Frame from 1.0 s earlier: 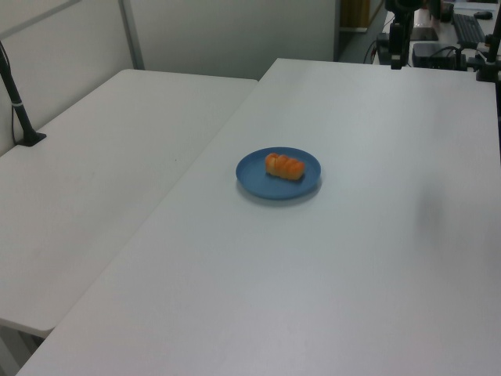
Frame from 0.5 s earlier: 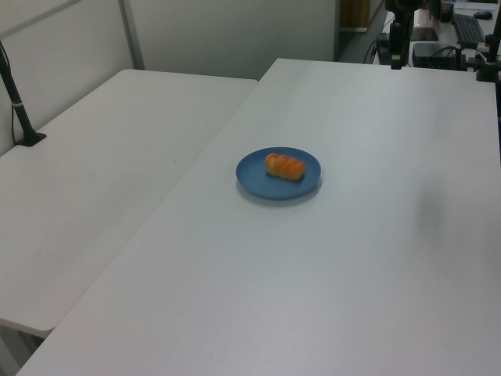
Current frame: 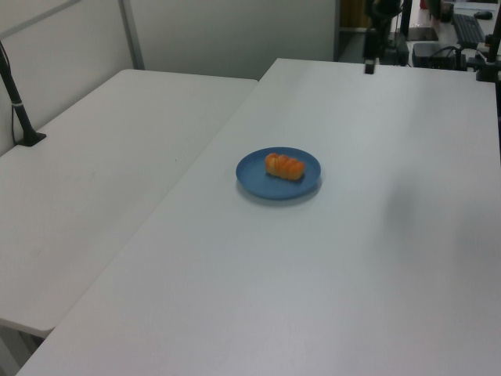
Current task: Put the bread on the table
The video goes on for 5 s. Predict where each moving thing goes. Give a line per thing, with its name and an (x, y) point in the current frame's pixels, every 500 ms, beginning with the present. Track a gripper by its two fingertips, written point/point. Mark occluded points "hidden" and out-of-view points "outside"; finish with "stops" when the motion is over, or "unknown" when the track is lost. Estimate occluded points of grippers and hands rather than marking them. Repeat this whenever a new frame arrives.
orange bread roll: (285, 167) (285, 167) (285, 167) (285, 167) (285, 167) (283, 164) (284, 148) (297, 128) (343, 111) (398, 125) (418, 132)
gripper: (378, 59)/(368, 74) (331, 91)/(315, 105) (299, 125)/(283, 140) (289, 148)/(274, 164) (289, 158)/(276, 172) (282, 162)/(278, 167) (280, 148)/(276, 153) (292, 128)/(289, 133) (338, 108)/(336, 114) (398, 123)/(397, 129) (416, 130)/(415, 136)

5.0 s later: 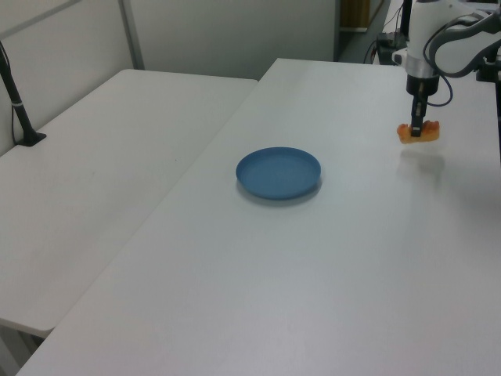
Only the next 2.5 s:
orange bread roll: (418, 132) (422, 144) stops
gripper: (416, 130)/(415, 135) (420, 140)/(419, 147) (426, 129)/(423, 146) (410, 90)/(406, 106) (386, 65)/(380, 83) (383, 46)/(375, 62)

